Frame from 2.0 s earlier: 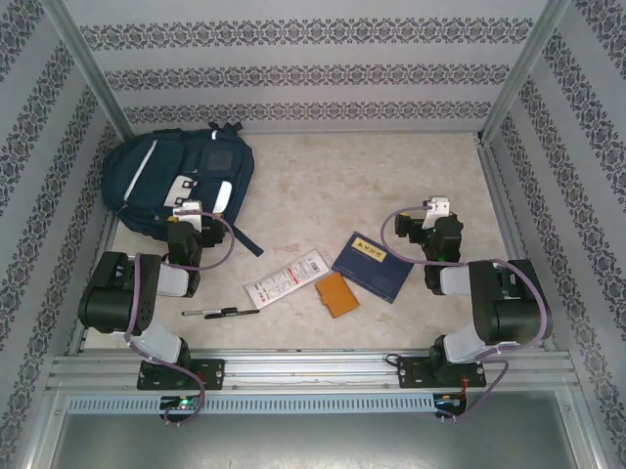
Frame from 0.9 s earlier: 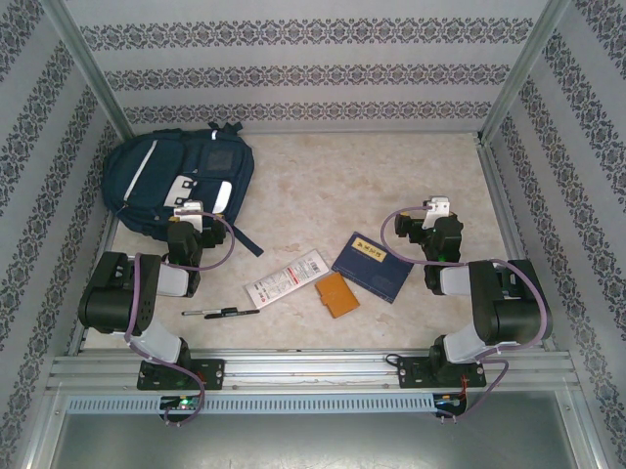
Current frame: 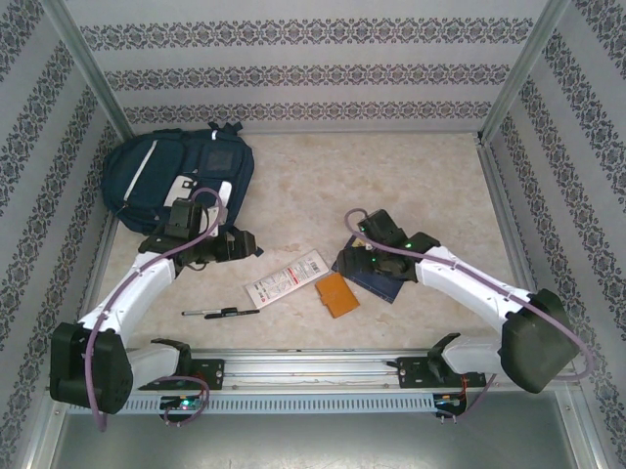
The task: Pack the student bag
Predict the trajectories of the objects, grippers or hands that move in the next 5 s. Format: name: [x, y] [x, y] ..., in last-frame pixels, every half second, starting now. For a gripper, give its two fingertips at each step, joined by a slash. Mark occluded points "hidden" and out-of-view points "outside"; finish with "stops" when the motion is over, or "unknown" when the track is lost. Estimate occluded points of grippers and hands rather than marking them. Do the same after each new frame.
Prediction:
navy backpack: [178, 183] [178, 183] [182, 182] [236, 191] [236, 187] [260, 184] [308, 191] [306, 188] [284, 189] [246, 196] [246, 196]
robot's left gripper: [226, 250]/[254, 246] [213, 195]/[246, 193] [240, 191]/[240, 191] [308, 170]/[328, 170] [182, 194]/[211, 187] [187, 193]/[220, 186] [200, 217]/[230, 207] [239, 228]/[261, 218] [248, 247]/[254, 245] [231, 208]/[255, 210] [268, 204]/[298, 213]
robot's right gripper: [345, 263]/[379, 260] [343, 261]/[375, 266] [341, 264]/[372, 270] [341, 246]/[370, 257] [285, 221]/[307, 231] [306, 210]/[306, 210] [355, 183]/[369, 194] [320, 224]/[335, 233] [297, 200]/[307, 205] [325, 195]/[340, 201] [348, 220]/[365, 224]

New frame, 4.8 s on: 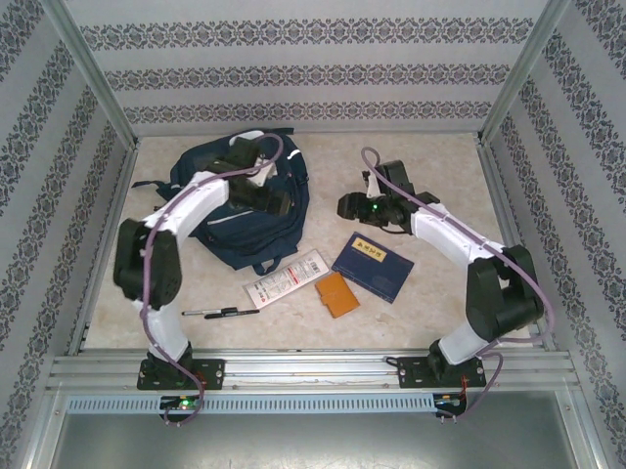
navy backpack: [246, 196] [246, 196] [258, 197] [283, 197] [283, 199] [283, 200] [283, 201] [282, 202] [281, 201] [283, 199] [287, 199]
robot's left gripper: [252, 202]/[282, 209] [279, 204]/[292, 208] [286, 188]/[287, 188] [292, 187]/[293, 188] [295, 192]/[296, 193] [292, 189]/[293, 190] [294, 190]/[295, 191] [291, 187]/[292, 188] [285, 186]/[287, 187] [286, 186]/[287, 187] [296, 190]/[298, 190]
robot's right gripper: [341, 209]/[357, 214] [351, 222]/[369, 225] [340, 216]/[355, 215] [334, 210]/[344, 203] [338, 214]/[338, 214] [349, 206]/[360, 201] [334, 207]/[341, 203] [335, 210]/[335, 210] [325, 227]/[325, 226] [321, 237]/[322, 236] [295, 242]/[298, 241]

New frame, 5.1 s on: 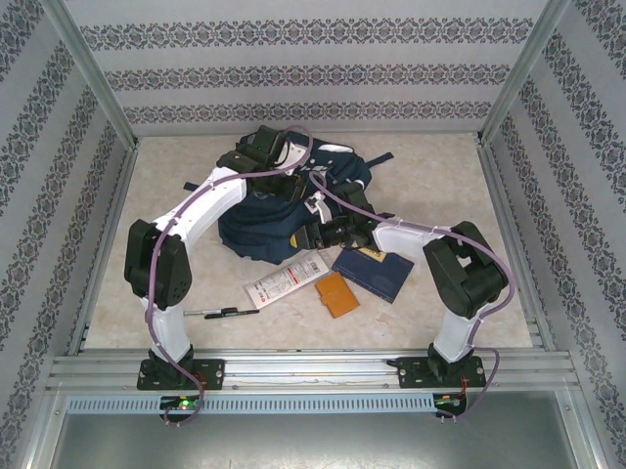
navy backpack: [289, 198] [288, 197] [286, 197] [284, 197] [277, 189] [273, 190] [272, 191] [277, 190] [281, 189] [273, 189] [272, 189]
robot's left gripper: [298, 190]/[300, 191] [304, 190]/[305, 191] [308, 190]/[309, 191] [286, 179]/[304, 181] [270, 261]/[288, 256] [275, 246]/[289, 242] [277, 241]/[277, 241] [272, 240]/[272, 240] [293, 243]/[308, 245] [274, 241]/[291, 239] [281, 237]/[281, 237]
robot's right gripper: [291, 242]/[297, 242] [339, 226]/[351, 233] [317, 209]/[324, 219] [307, 216]/[307, 216] [291, 214]/[291, 214] [282, 221]/[282, 221] [282, 218]/[282, 218] [308, 213]/[308, 213] [302, 214]/[302, 214] [289, 213]/[289, 213] [287, 214]/[287, 214]

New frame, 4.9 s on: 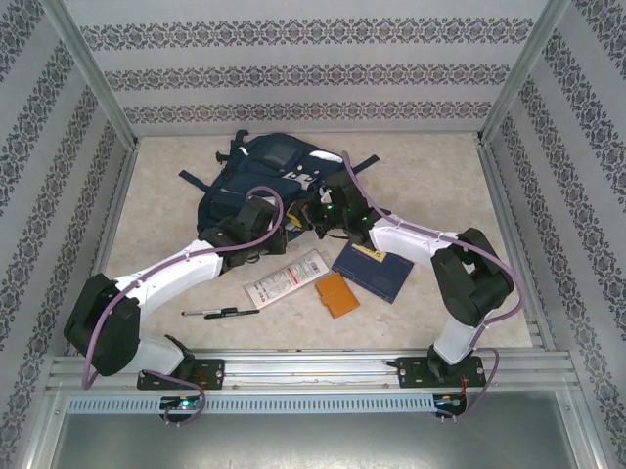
navy backpack: [272, 189] [274, 189] [274, 189] [274, 189] [274, 190] [277, 190] [287, 190] [294, 189] [297, 190] [298, 192] [309, 190]
robot's left gripper: [281, 238]/[283, 238] [267, 236]/[267, 236] [268, 232]/[284, 234] [279, 235]/[293, 234] [283, 234]/[283, 234] [271, 233]/[271, 233] [283, 246]/[283, 246] [295, 241]/[295, 241] [272, 240]/[272, 240] [288, 239]/[288, 239] [232, 225]/[232, 225]
robot's right gripper: [287, 214]/[287, 214] [293, 209]/[293, 209] [311, 207]/[311, 207] [295, 208]/[295, 208] [288, 211]/[288, 211] [308, 205]/[308, 205] [322, 196]/[329, 209] [300, 225]/[300, 225] [317, 214]/[326, 224] [310, 230]/[310, 230] [325, 211]/[325, 211]

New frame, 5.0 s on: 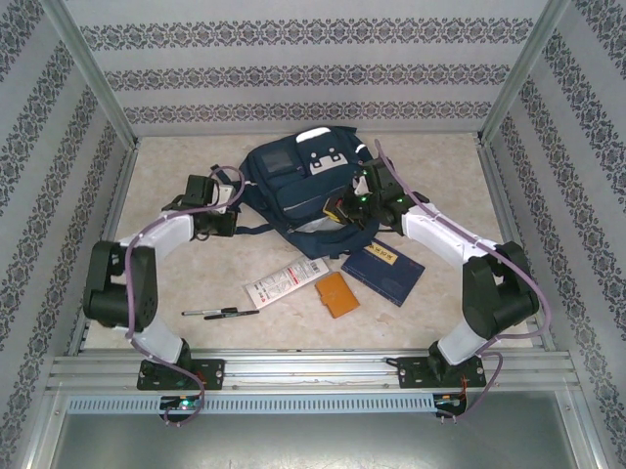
robot's left gripper: [232, 225]/[232, 225] [258, 234]/[268, 238] [269, 238]/[279, 243] [261, 224]/[271, 230] [269, 224]/[269, 224] [262, 224]/[262, 224] [240, 213]/[249, 217] [256, 197]/[269, 215] [293, 221]/[301, 242] [317, 209]/[324, 232] [323, 216]/[330, 242]
robot's right gripper: [324, 211]/[324, 211] [313, 206]/[313, 206] [303, 208]/[303, 208] [298, 207]/[298, 207] [306, 205]/[306, 205] [319, 201]/[319, 201] [313, 204]/[313, 204] [325, 199]/[339, 206] [385, 244]/[405, 268] [393, 249]/[420, 269] [389, 242]/[418, 258]

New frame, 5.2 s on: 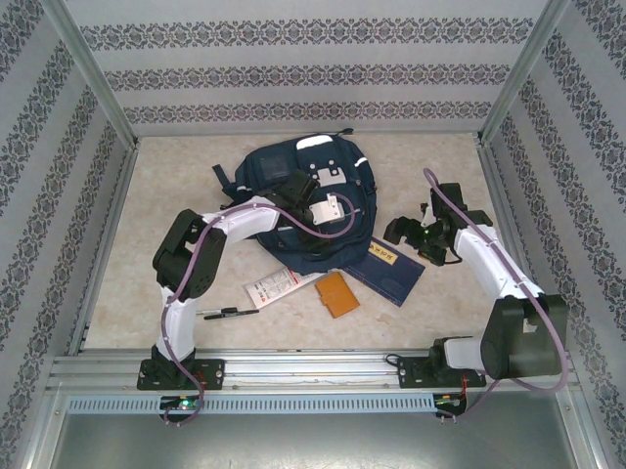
navy backpack: [307, 200] [305, 193] [305, 193] [302, 198] [302, 199] [300, 198] [291, 183] [289, 181] stops
blue notebook with yellow label: [382, 270] [382, 270] [382, 270] [382, 270] [382, 270] [382, 270] [382, 270] [382, 270] [370, 265] stops
robot's left gripper: [320, 218]/[326, 240] [319, 205]/[319, 206] [312, 175]/[312, 175] [304, 168]/[304, 168] [304, 173]/[304, 174] [300, 180]/[301, 181] [300, 184]/[300, 185] [302, 192]/[318, 195] [331, 275]/[347, 271] [339, 262]/[355, 258] [340, 266]/[357, 261]
robot's right gripper: [389, 239]/[419, 255] [367, 250]/[394, 255] [340, 290]/[367, 286] [329, 304]/[358, 298] [317, 306]/[347, 291] [326, 300]/[358, 288] [394, 275]/[421, 294] [387, 280]/[407, 298] [390, 257]/[402, 273] [377, 254]/[391, 263] [384, 263]/[391, 266]

